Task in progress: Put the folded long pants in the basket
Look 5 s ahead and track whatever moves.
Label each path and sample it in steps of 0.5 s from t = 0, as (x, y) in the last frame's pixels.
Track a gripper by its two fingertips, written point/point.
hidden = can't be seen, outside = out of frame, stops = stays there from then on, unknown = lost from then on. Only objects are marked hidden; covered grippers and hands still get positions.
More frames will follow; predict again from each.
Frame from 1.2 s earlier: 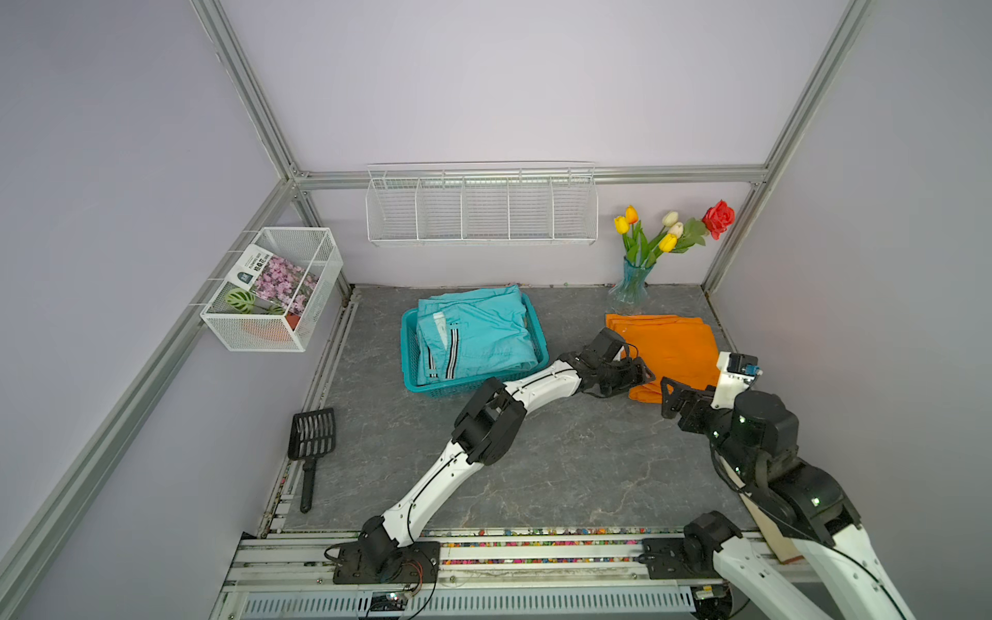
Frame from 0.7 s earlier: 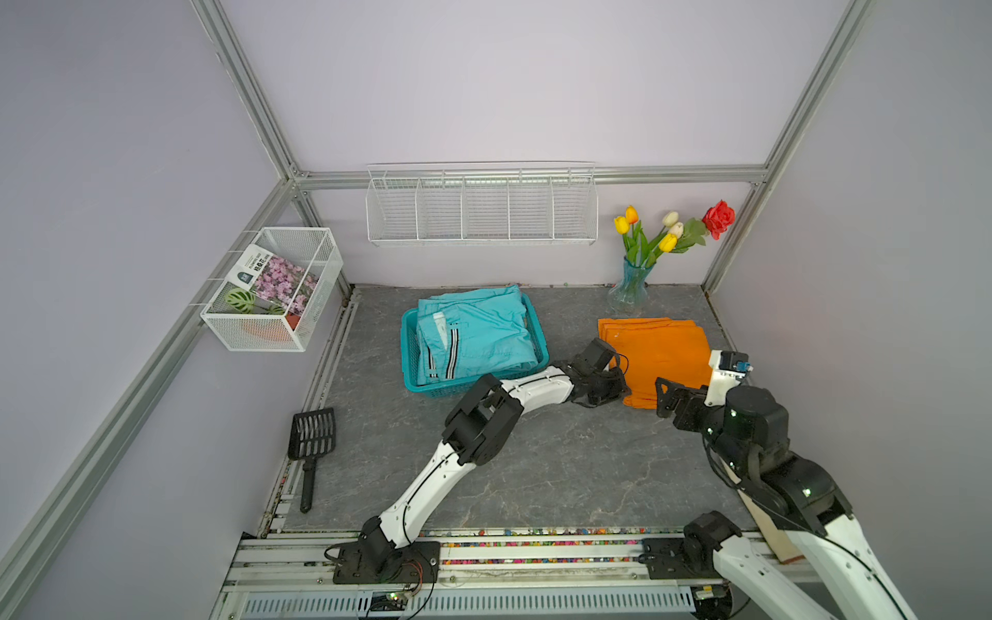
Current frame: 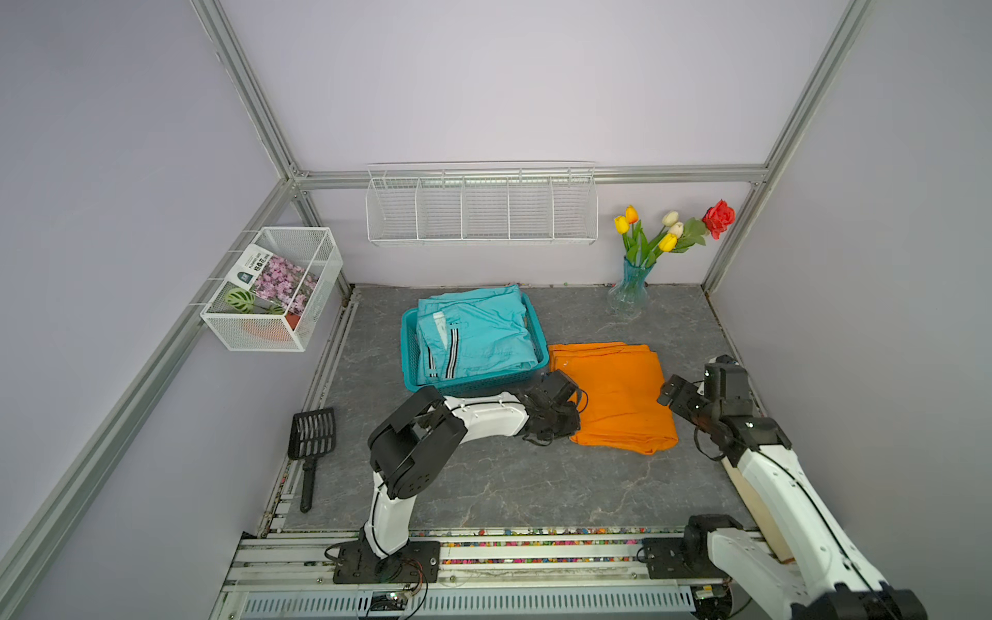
folded orange pants: (614, 397) (608, 397) (606, 392) (617, 369) (579, 331) (495, 339) (474, 336) (473, 322) stops
robot's left gripper: (573, 428)/(576, 427) (563, 426)/(566, 425) (562, 424)/(565, 423) (573, 379)/(576, 379) (514, 308)/(518, 306) (422, 338)/(425, 336) (432, 372)/(434, 370) (425, 340)/(428, 338) (436, 364)/(439, 362) (396, 357)/(426, 329) (340, 412)/(377, 384)
robot's right gripper: (663, 386)/(699, 408) (641, 394)/(671, 413) (647, 397)/(649, 399) (647, 361)/(649, 363) (608, 310)/(612, 311) (515, 308)/(518, 308) (518, 339)/(521, 339) (512, 290)/(515, 290) (520, 326)/(523, 326) (535, 307)/(564, 304) (621, 368)/(662, 363)

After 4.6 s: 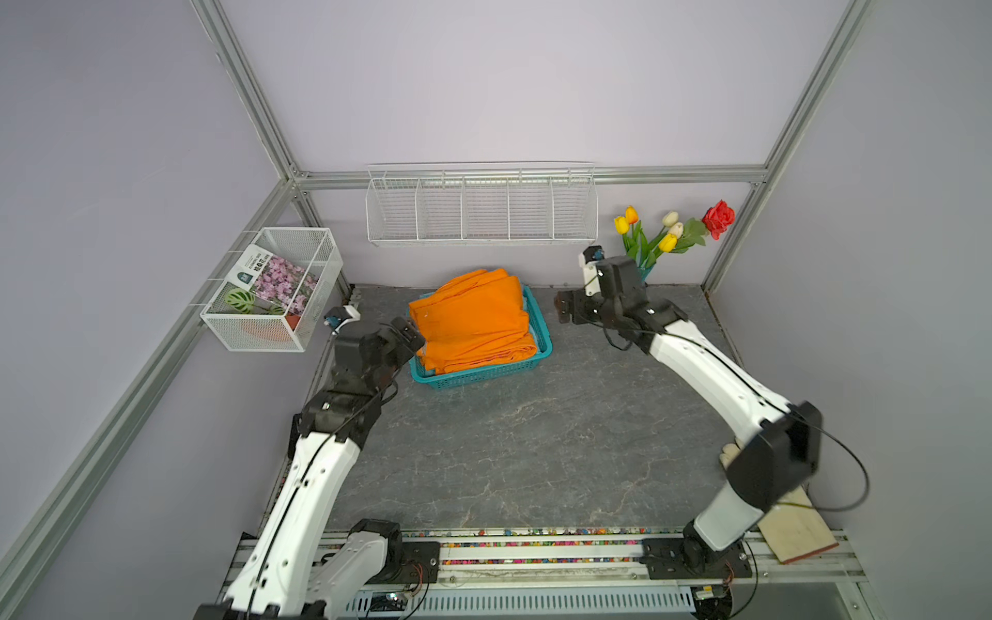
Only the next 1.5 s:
robot's left gripper: (379, 349)/(411, 320) (331, 419)/(367, 389) (344, 392)/(381, 371) (365, 378)/(403, 367)
robot's right gripper: (555, 300)/(592, 296) (647, 376)/(689, 375) (639, 377)/(678, 378) (640, 369)/(678, 370)

